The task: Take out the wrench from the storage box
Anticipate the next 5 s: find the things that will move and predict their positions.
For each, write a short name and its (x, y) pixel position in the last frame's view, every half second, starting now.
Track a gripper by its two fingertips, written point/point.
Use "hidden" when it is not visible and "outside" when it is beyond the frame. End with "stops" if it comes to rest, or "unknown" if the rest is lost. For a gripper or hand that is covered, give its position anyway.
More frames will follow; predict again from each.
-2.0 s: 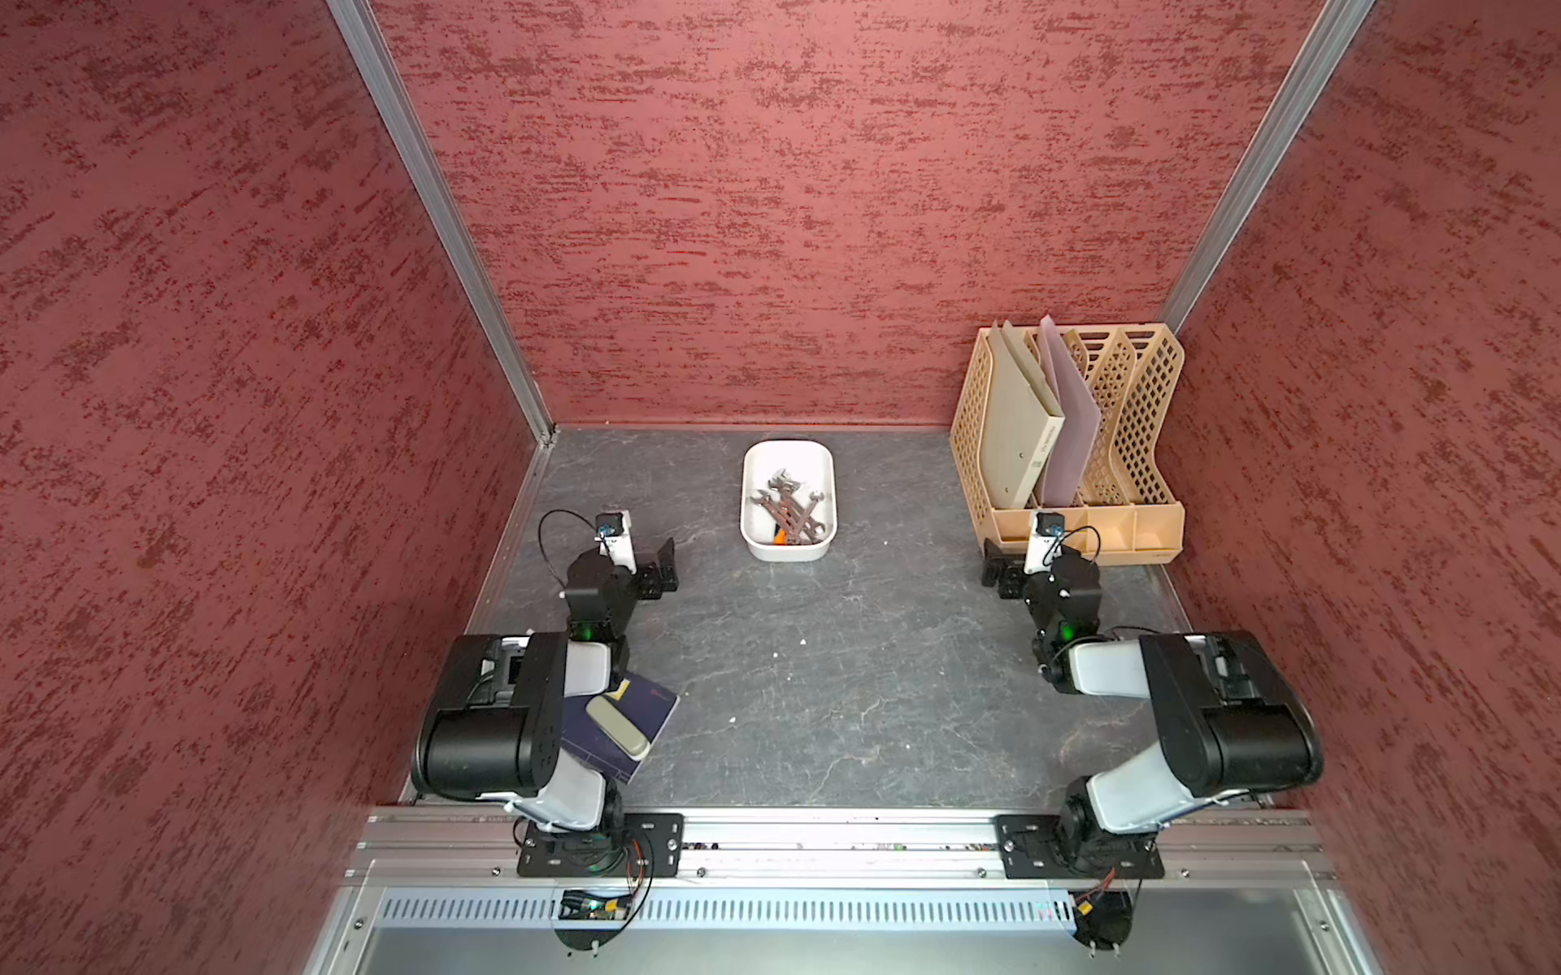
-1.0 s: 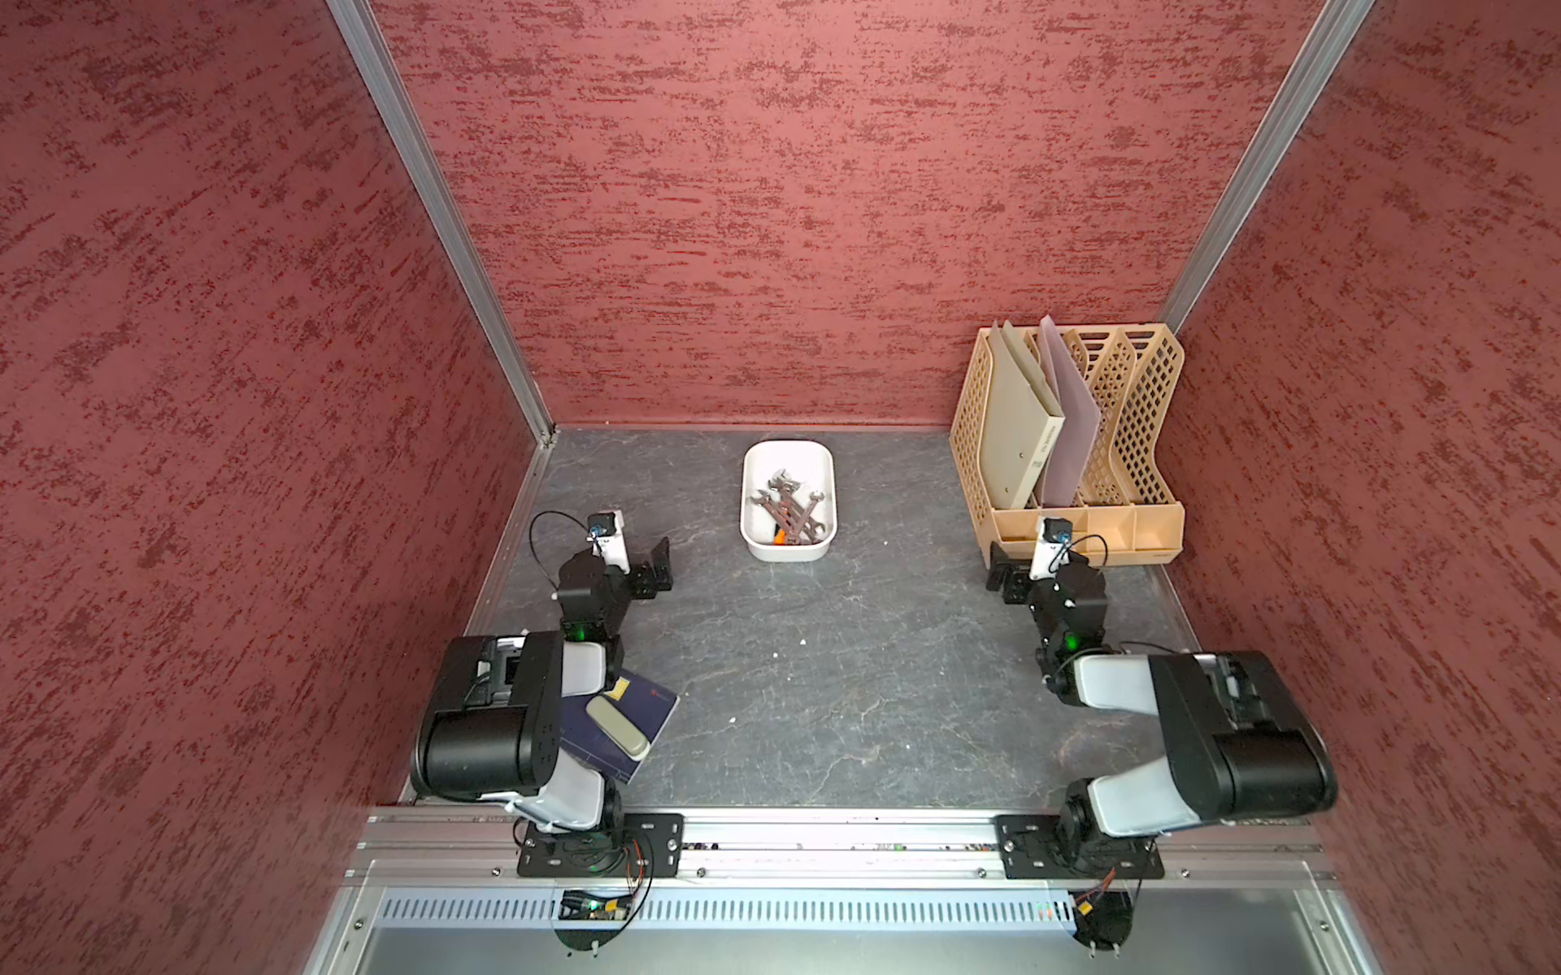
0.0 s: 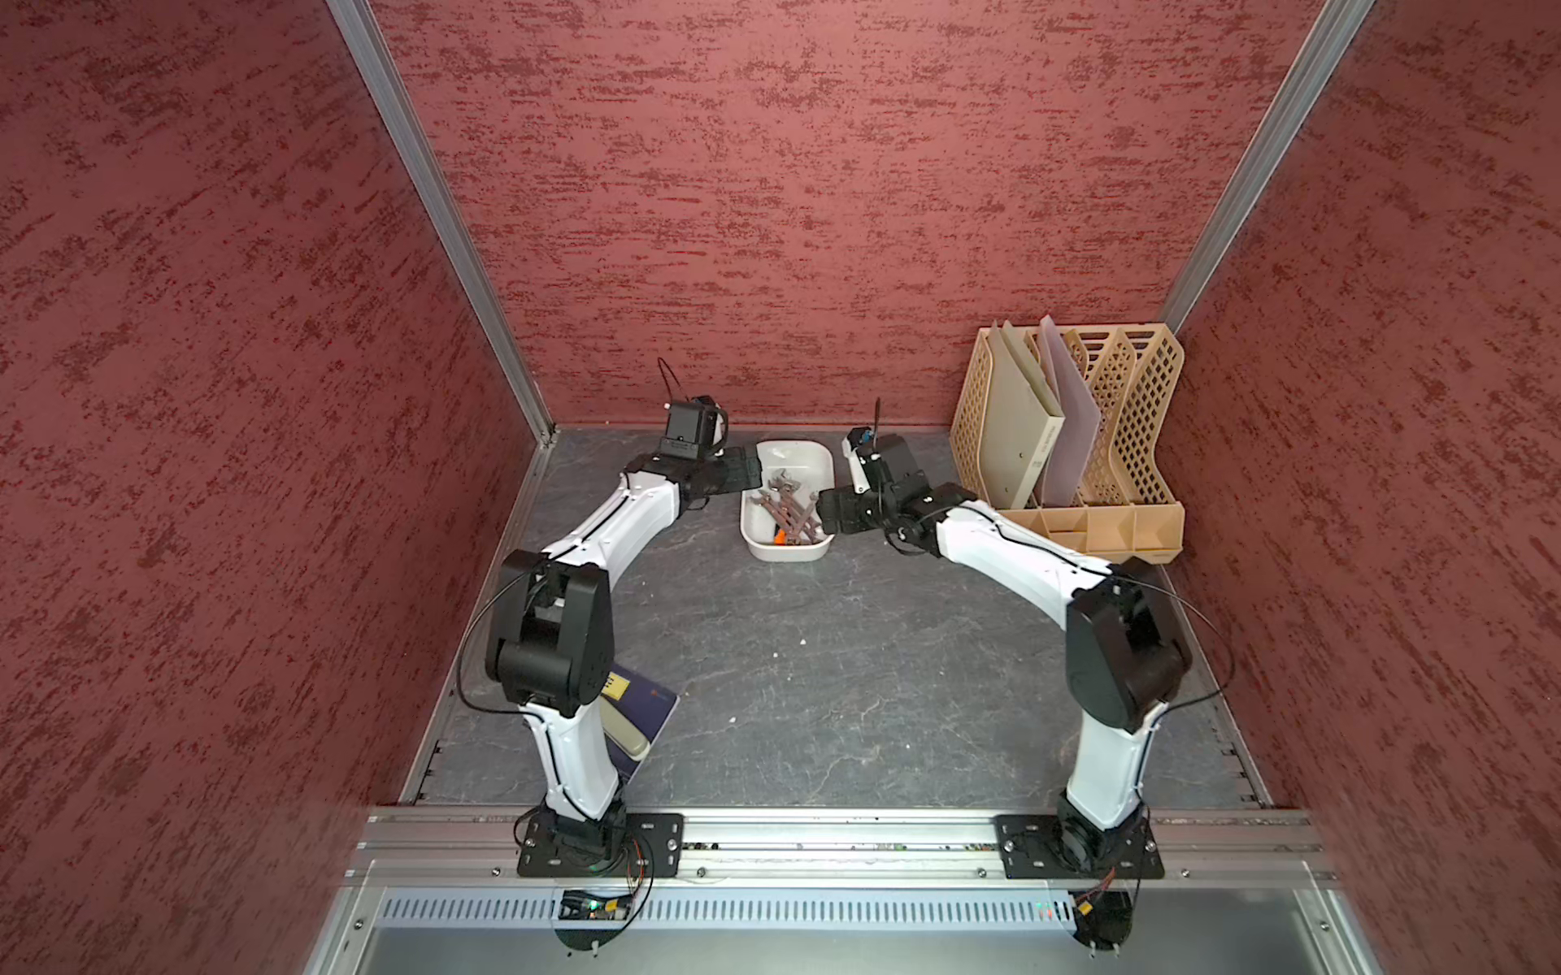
white storage box: (788, 500) (788, 500) (788, 500) (788, 500) (788, 500) (788, 500) (792, 503) (812, 528) (817, 552) (812, 563) (810, 569)
long silver wrench: (790, 512) (790, 512) (790, 512) (790, 512) (790, 512) (790, 512) (794, 516) (814, 541) (820, 566) (814, 578) (813, 583)
small silver wrench: (795, 517) (795, 517) (795, 517) (795, 517) (795, 517) (795, 517) (799, 521) (819, 546) (825, 571) (819, 583) (817, 588)
robot's left gripper: (710, 474)/(759, 466) (730, 509)/(756, 500) (743, 496)/(752, 493) (747, 499)/(753, 497) (728, 496)/(750, 488) (736, 502)/(748, 498) (748, 506)/(752, 505) (770, 530)/(774, 529) (769, 557)/(773, 556) (759, 569)/(763, 568) (750, 572)/(763, 569)
robot's right gripper: (820, 506)/(870, 497) (809, 495)/(841, 495) (819, 485)/(844, 486) (822, 487)/(839, 488) (825, 487)/(835, 488) (826, 488)/(834, 489) (830, 491)/(834, 492) (854, 518)/(858, 518) (857, 545)/(861, 545) (849, 559)/(853, 559) (848, 566)/(856, 567)

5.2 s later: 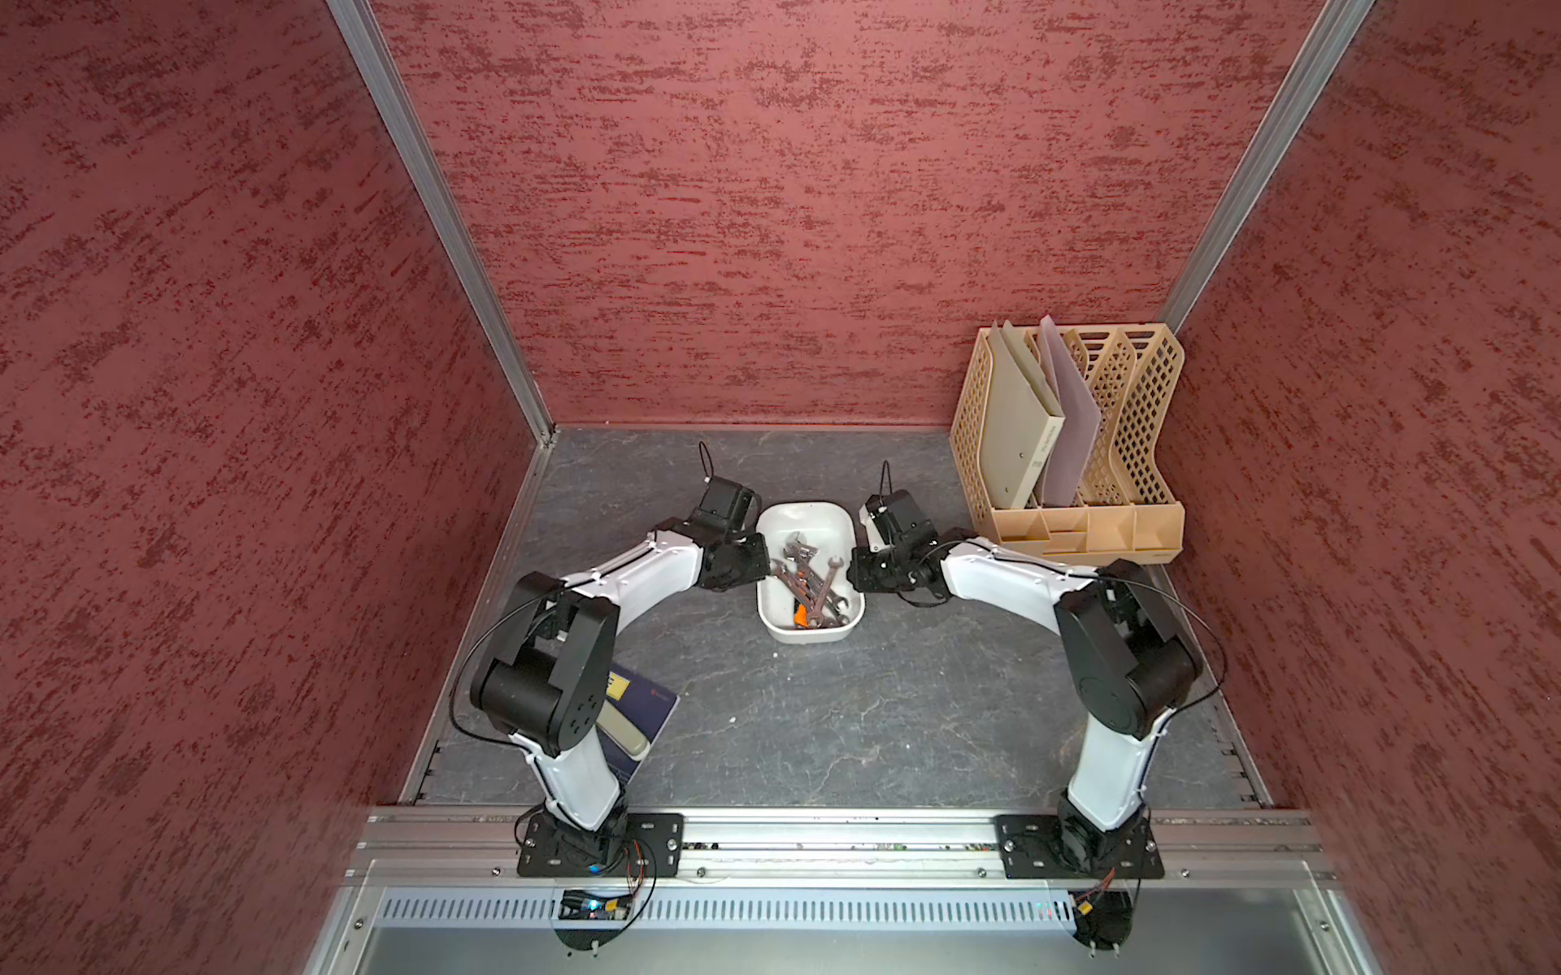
robot's left gripper: (749, 570)/(763, 567) (748, 570)/(764, 566) (743, 563)/(762, 558) (738, 558)/(757, 553) (727, 549)/(748, 542) (724, 542)/(743, 535) (719, 545)/(740, 538) (712, 545)/(735, 537) (720, 561)/(743, 554) stops
robot's right gripper: (848, 576)/(859, 576) (846, 585)/(859, 585) (845, 587)/(860, 587) (841, 592)/(856, 592) (850, 570)/(868, 565) (818, 564)/(830, 557) (819, 562)/(840, 559) (819, 565)/(840, 570) stops

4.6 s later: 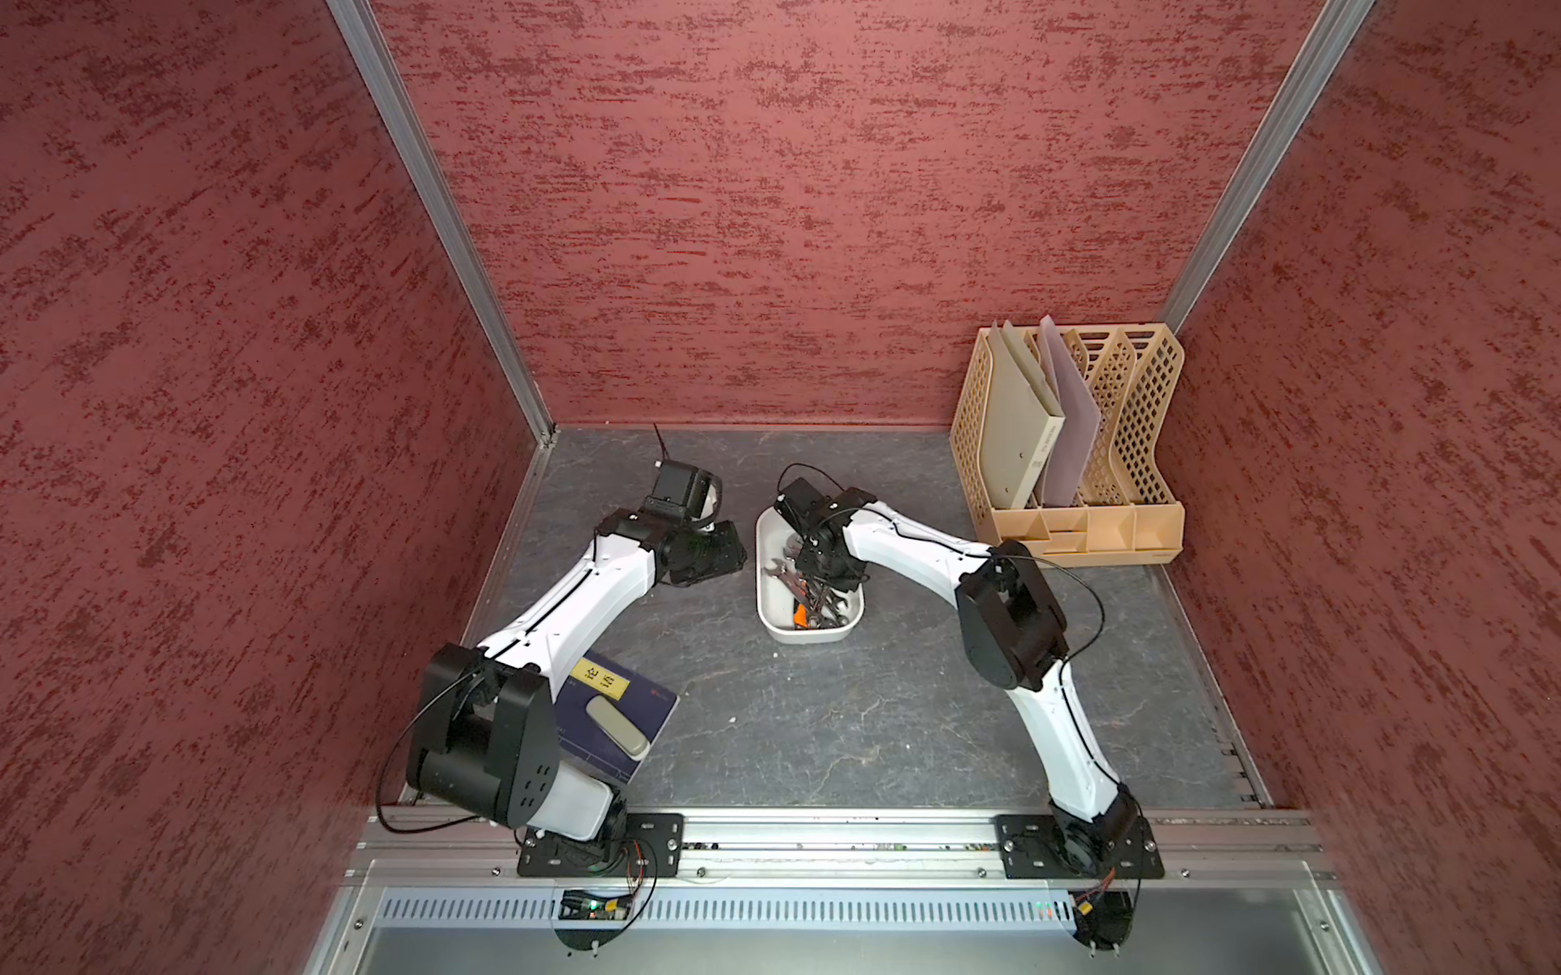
long silver wrench: (812, 585) (812, 585) (812, 585) (812, 585) (812, 585) (811, 584) (810, 581) (810, 568) (851, 612) (873, 669) (866, 707)
robot's right gripper: (824, 572)/(841, 578) (820, 569)/(837, 576) (817, 569)/(834, 577) (819, 573)/(827, 577) (819, 573)/(826, 576) (818, 570)/(825, 572) (816, 562)/(818, 562) (808, 542)/(809, 542) (848, 568)/(849, 568) (884, 652)/(886, 652) (864, 675)/(865, 675)

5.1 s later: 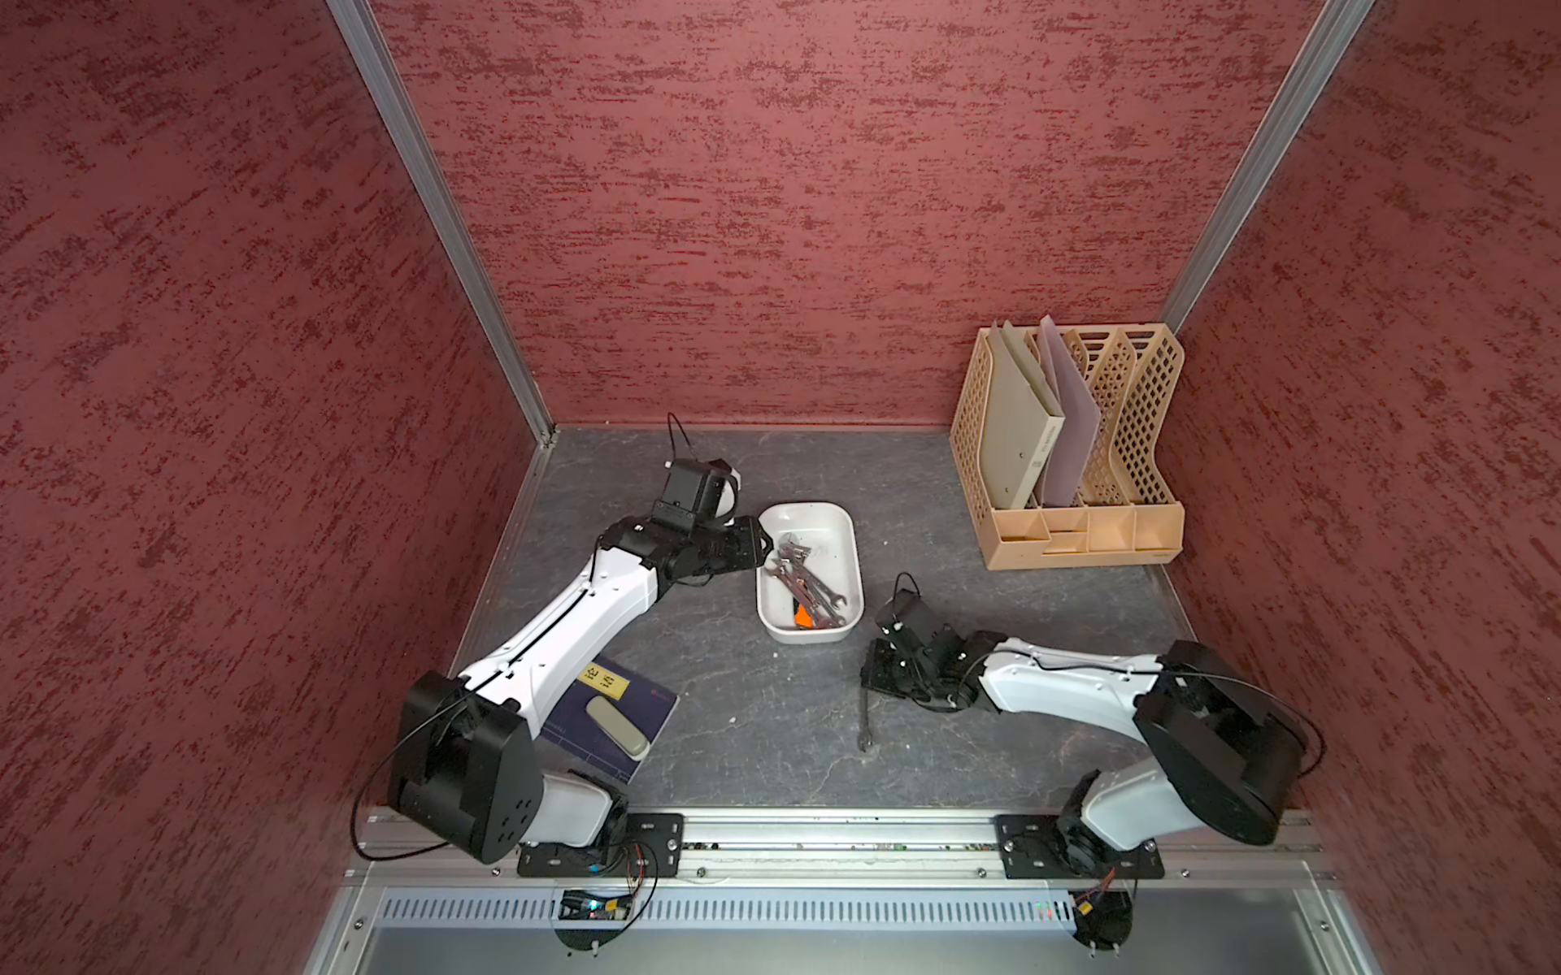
robot's right gripper: (863, 676)/(864, 676) (864, 684)/(874, 687) (868, 665)/(881, 666) (830, 604)/(841, 600) (799, 589)/(815, 582) (807, 580)/(820, 574) stops

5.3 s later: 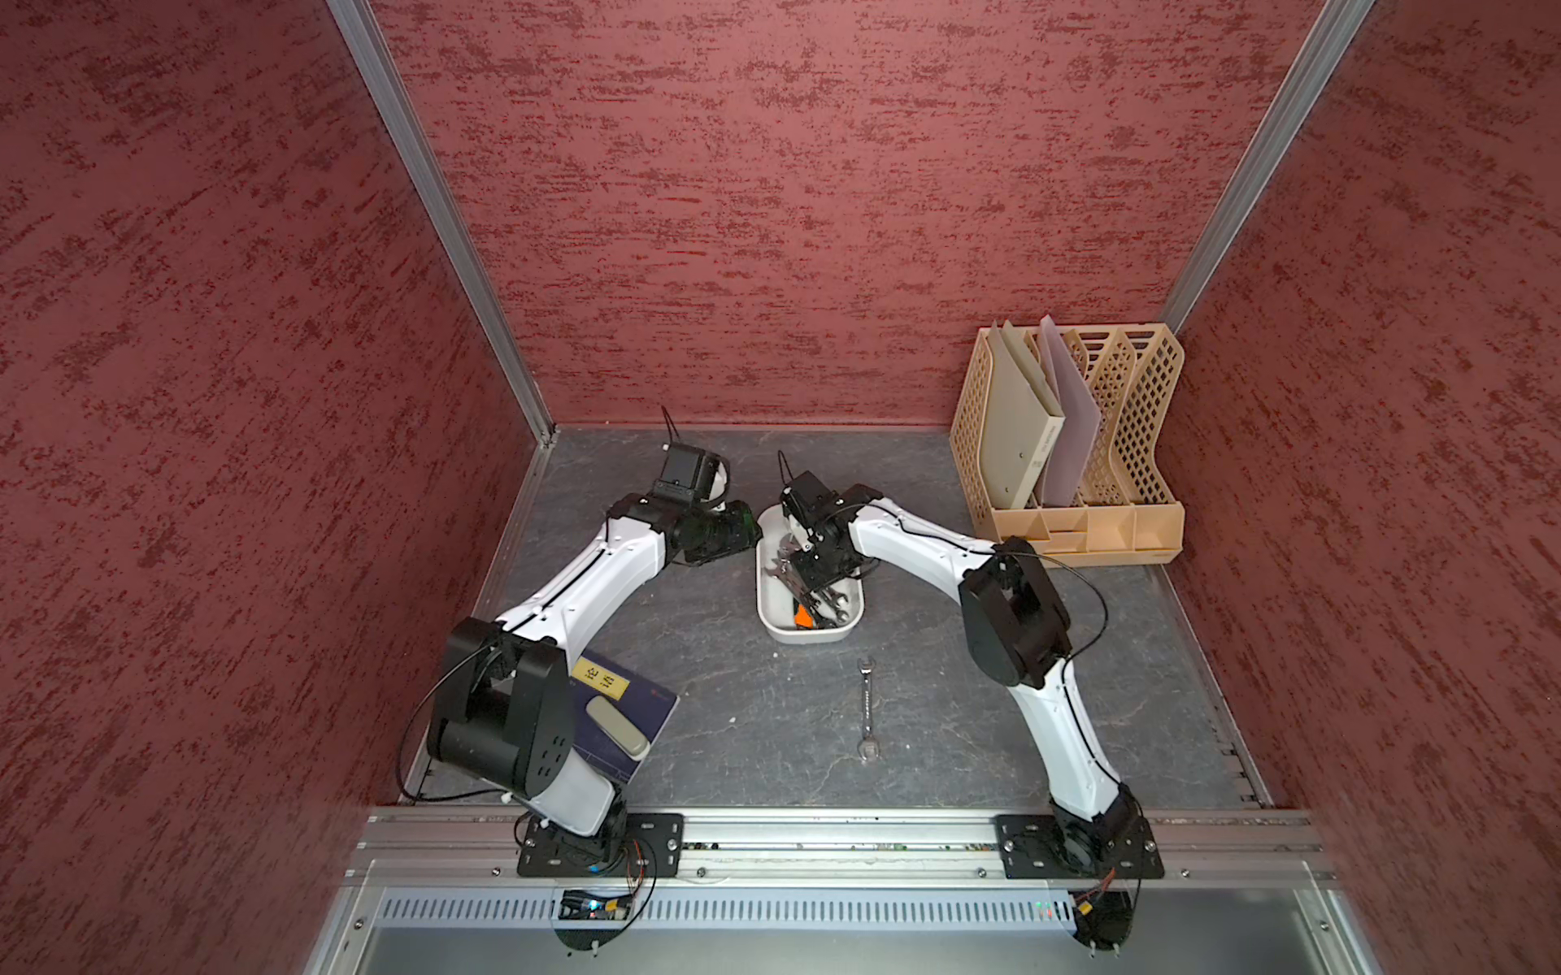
small silver wrench: (817, 590) (826, 590) (828, 590) (829, 590) (829, 590) (828, 590) (824, 590) (822, 590) (816, 577) (826, 564) (874, 599)
robot's right gripper: (812, 582)/(825, 575) (816, 574)/(820, 572) (816, 576)/(829, 569) (822, 578)/(834, 571) (819, 575)/(832, 566) (813, 585)/(827, 574) (821, 587)/(831, 579) (821, 580)/(823, 578) (812, 563)/(813, 561) (811, 531)/(813, 530) (878, 582)/(881, 581)

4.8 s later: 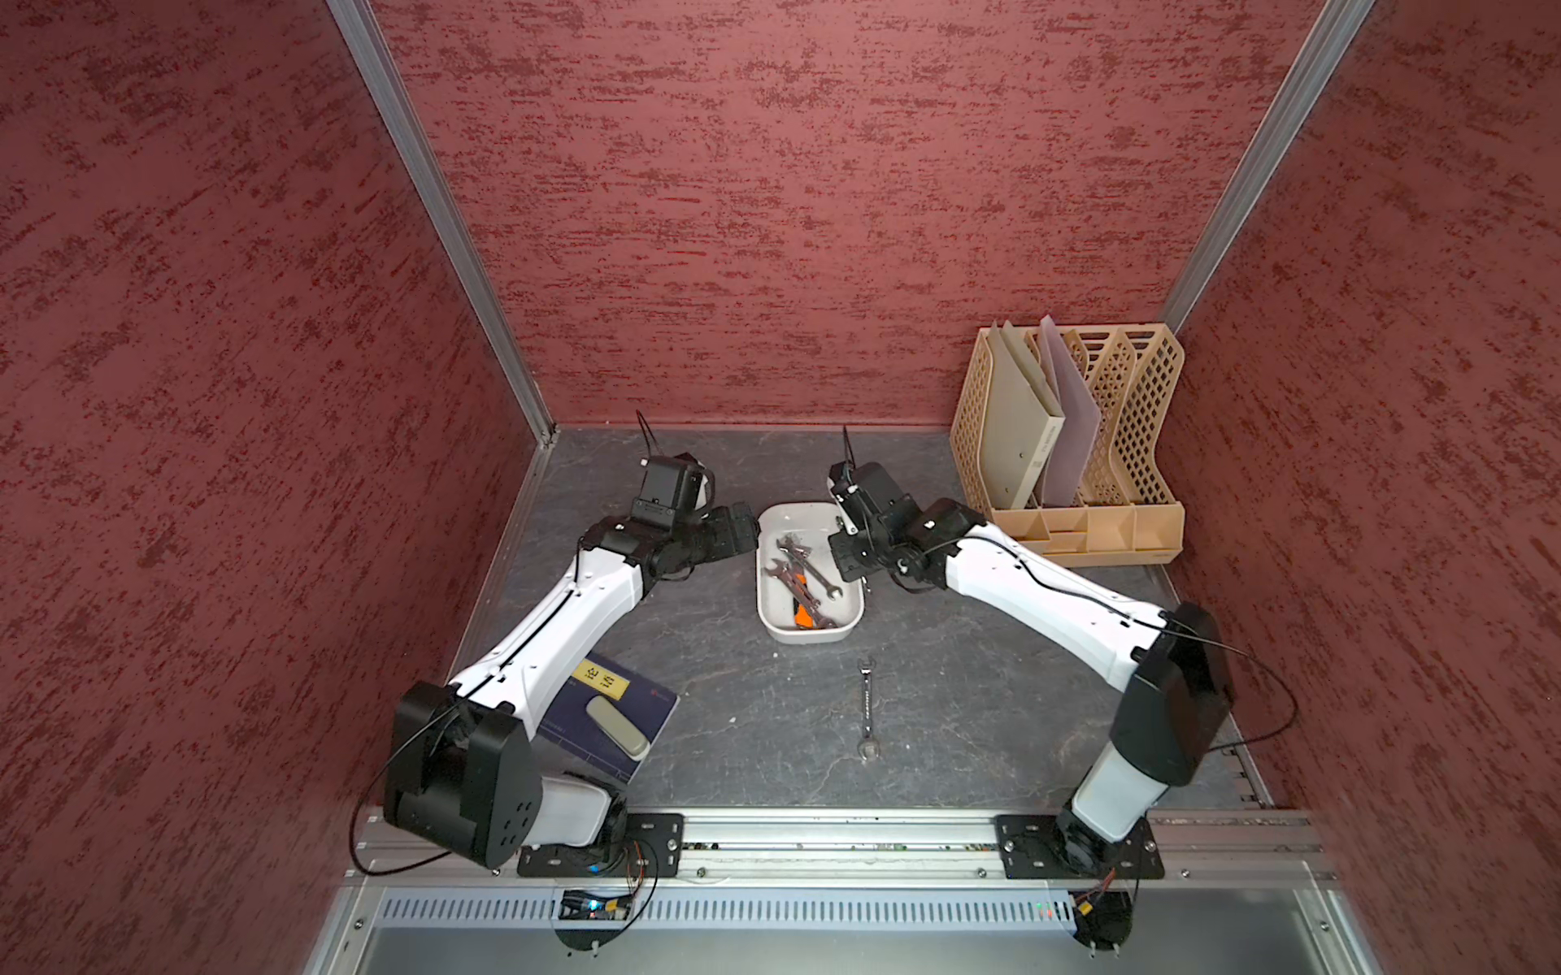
small silver wrench: (846, 565) (915, 648) (904, 698) (893, 712) stops
robot's right gripper: (847, 546)/(850, 545) (905, 628)/(908, 628) (895, 687)/(898, 687) (889, 699)/(891, 700) (890, 701)/(905, 703) (897, 706)/(911, 708) (848, 625)/(861, 621) (810, 564)/(826, 553) stops

